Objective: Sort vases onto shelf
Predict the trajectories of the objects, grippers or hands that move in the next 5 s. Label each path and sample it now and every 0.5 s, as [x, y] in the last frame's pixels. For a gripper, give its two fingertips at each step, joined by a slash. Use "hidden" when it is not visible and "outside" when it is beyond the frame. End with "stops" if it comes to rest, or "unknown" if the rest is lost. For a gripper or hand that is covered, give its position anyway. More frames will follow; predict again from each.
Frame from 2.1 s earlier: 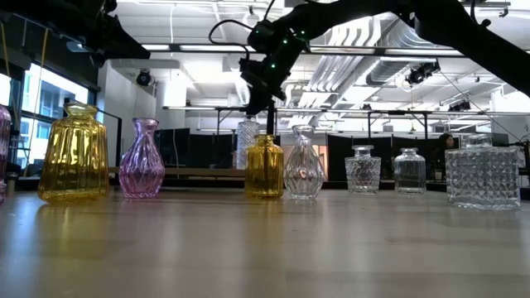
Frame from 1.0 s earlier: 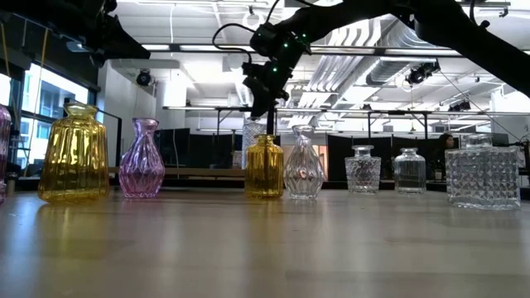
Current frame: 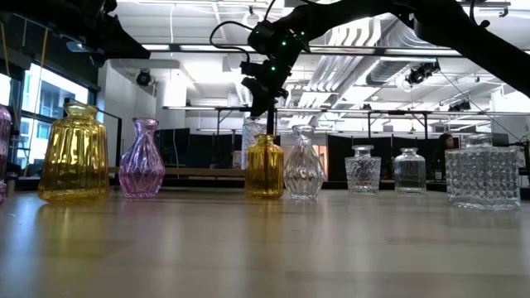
robot's left gripper: [151, 57]/[151, 57] [151, 57]/[151, 57] [151, 58]/[151, 58] [148, 62]/[148, 62] [146, 61]/[146, 61] [146, 61]/[146, 61] [146, 62]/[146, 62] [148, 58]/[148, 58] [183, 67]/[183, 67] [191, 50]/[191, 50] [161, 19]/[161, 19]
robot's right gripper: [251, 120]/[251, 120] [251, 119]/[251, 119] [255, 94]/[255, 94] [316, 81]/[316, 81] [382, 85]/[382, 85] [439, 86]/[439, 86] [491, 72]/[491, 72] [528, 55]/[528, 55] [447, 43]/[447, 43] [433, 30]/[433, 30] [435, 30]/[435, 30]

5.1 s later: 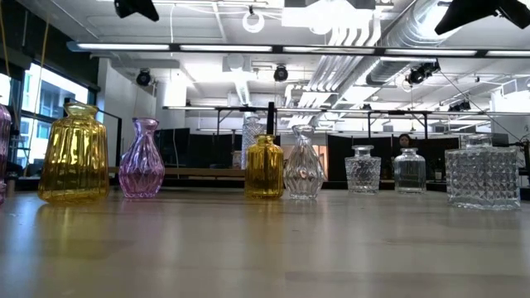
pink faceted vase: [142, 160] [142, 160] [142, 160] [142, 160] [142, 160] [142, 160] [141, 160] [141, 160] [156, 156] [195, 126] [226, 124]
robot's left gripper: [157, 22]/[157, 22] [166, 62]/[166, 61] [154, 93]/[152, 82] [154, 112]/[150, 101] [155, 122]/[151, 114] [157, 123]/[153, 116] [154, 130]/[149, 123] [150, 143]/[144, 137] [153, 139]/[152, 138] [191, 105]/[191, 104] [218, 107]/[219, 107]
robot's right gripper: [435, 31]/[435, 31] [438, 37]/[438, 37] [442, 40]/[442, 40] [442, 40]/[442, 40] [441, 40]/[441, 40] stops

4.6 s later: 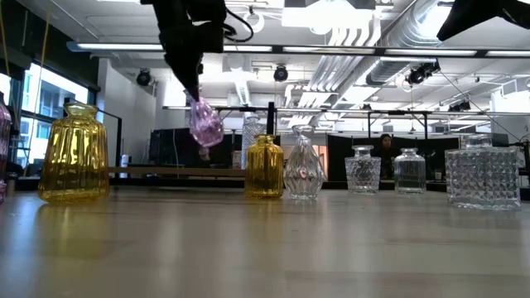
pink faceted vase: [204, 119] [231, 125] [238, 138] [235, 143] [210, 137] [199, 122] [195, 126] [201, 136] [202, 142] [195, 143] [189, 145]
robot's left gripper: [197, 101]/[197, 100] [224, 109]/[224, 109] [229, 126]/[229, 126] [228, 126]/[229, 125] [205, 121]/[206, 121] [195, 110]/[196, 110] [187, 108]/[188, 107] [199, 126]/[200, 125] [200, 126]/[202, 125] [200, 126]/[201, 125] [189, 128]/[190, 128]

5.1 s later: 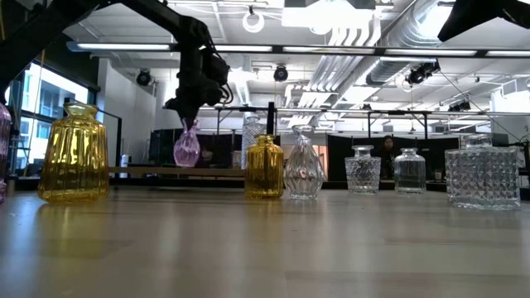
robot's left gripper: [186, 129]/[187, 128] [190, 128]/[192, 128] [192, 129]/[193, 128] [191, 130]/[195, 127] [190, 128]/[195, 126] [198, 117]/[203, 114] [204, 82]/[207, 78] [187, 64]/[190, 61] [168, 100]/[171, 98] [174, 124]/[174, 124] [183, 137]/[183, 137]

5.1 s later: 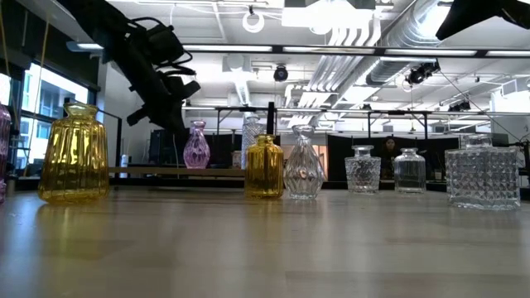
pink faceted vase: [196, 147] [197, 147] [200, 147] [204, 147] [207, 147] [210, 147] [213, 147] [215, 147] [218, 147] [221, 147] [222, 147]
robot's left gripper: [185, 137]/[185, 137] [191, 140]/[191, 140] [196, 137]/[196, 137] [185, 140]/[185, 140] [192, 134]/[192, 134] [202, 140]/[202, 140] [209, 139]/[209, 139] [211, 136]/[211, 136] [214, 134]/[214, 134] [216, 130]/[216, 130] [209, 81]/[209, 81]

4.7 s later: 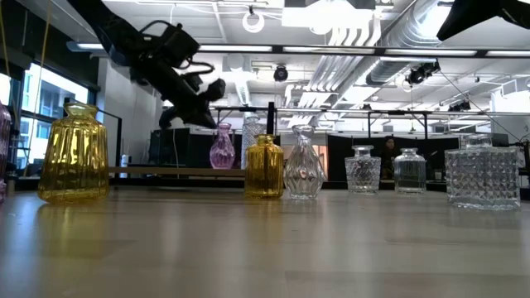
clear faceted vase: [303, 164] [303, 164] [303, 164] [303, 164] [303, 164] [303, 164] [303, 164] [304, 164] [308, 164] [316, 164] [321, 164]
robot's left gripper: [216, 126]/[216, 126] [200, 46]/[200, 46] outside outside outside outside outside stops
robot's right gripper: [438, 37]/[438, 37] [426, 25]/[426, 25] outside outside [249, 53]/[249, 53] [247, 77]/[250, 81] [246, 110]/[251, 116] [258, 131]/[263, 134] [254, 136]/[260, 140] [260, 143]/[266, 146] [266, 144]/[270, 146]

